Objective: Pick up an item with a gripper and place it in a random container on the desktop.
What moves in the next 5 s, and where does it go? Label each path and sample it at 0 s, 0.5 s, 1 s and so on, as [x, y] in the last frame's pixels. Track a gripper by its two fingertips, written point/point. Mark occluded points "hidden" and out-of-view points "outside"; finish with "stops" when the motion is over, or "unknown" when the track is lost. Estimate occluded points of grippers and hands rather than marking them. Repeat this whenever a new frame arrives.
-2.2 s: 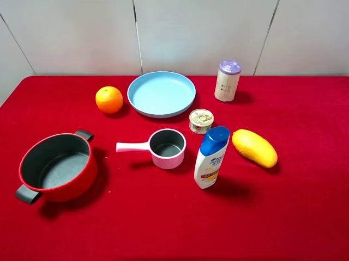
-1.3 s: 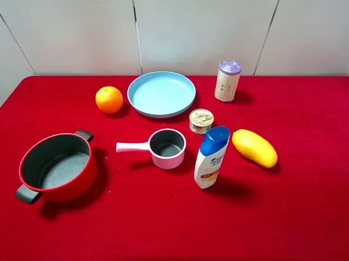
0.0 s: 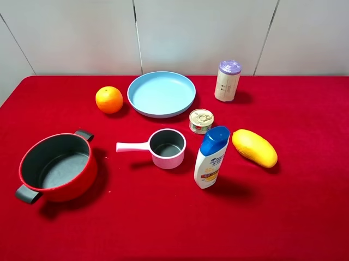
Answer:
black robot gripper: outside outside outside outside [343, 167]/[342, 162] [328, 158]/[327, 153] [314, 150]/[312, 145] [298, 143]/[298, 138] [283, 137]/[283, 132] [271, 142]/[273, 132] [262, 150]/[267, 134]

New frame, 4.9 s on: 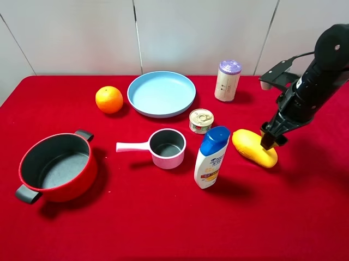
yellow mango: [255, 148] [254, 148] [255, 144] [257, 140] [257, 140] [257, 140] [260, 139] [261, 138] [261, 129] [261, 114] [248, 99]
black robot gripper: [264, 148]/[268, 134] [256, 155]/[264, 136] [251, 159]/[262, 138] [249, 155]/[261, 136] [246, 150]/[259, 133] [246, 148]/[258, 132] [248, 146]/[258, 133] [249, 144]/[258, 132] [249, 135]/[259, 123] [249, 120]/[258, 108] [236, 108]/[246, 94]

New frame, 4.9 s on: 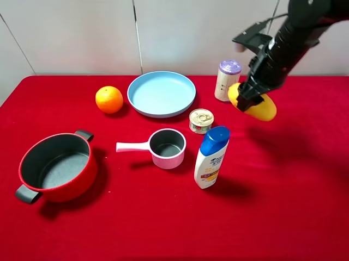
yellow mango: [252, 102] [220, 90] [180, 93] [140, 96] [104, 105] [66, 107] [37, 112] [23, 128] [37, 147] [47, 158] [53, 163]
black robot gripper: [240, 110]/[251, 97] [208, 100]/[219, 85] [167, 104]/[179, 88] [126, 109]/[139, 91] [83, 119]/[100, 100] [42, 121]/[62, 102] [10, 129]/[33, 106] [0, 148]/[19, 122] [18, 167]/[34, 142] [30, 178]/[44, 154] [34, 180]/[49, 156]

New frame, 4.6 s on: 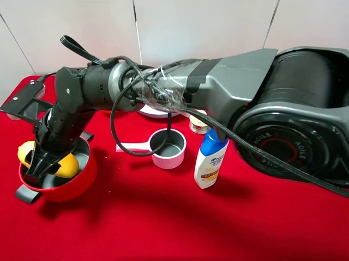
yellow mango: [49, 160] [55, 164] [62, 168] stops
black robot gripper: [32, 180]/[46, 156] [35, 181]/[50, 156] [38, 181]/[55, 156] [40, 168]/[55, 149] [42, 155]/[56, 141] [44, 142]/[57, 134] [76, 119]/[86, 117] [126, 100]/[129, 97] [186, 88]/[187, 84] [240, 73]/[241, 69] [317, 90]/[315, 85]

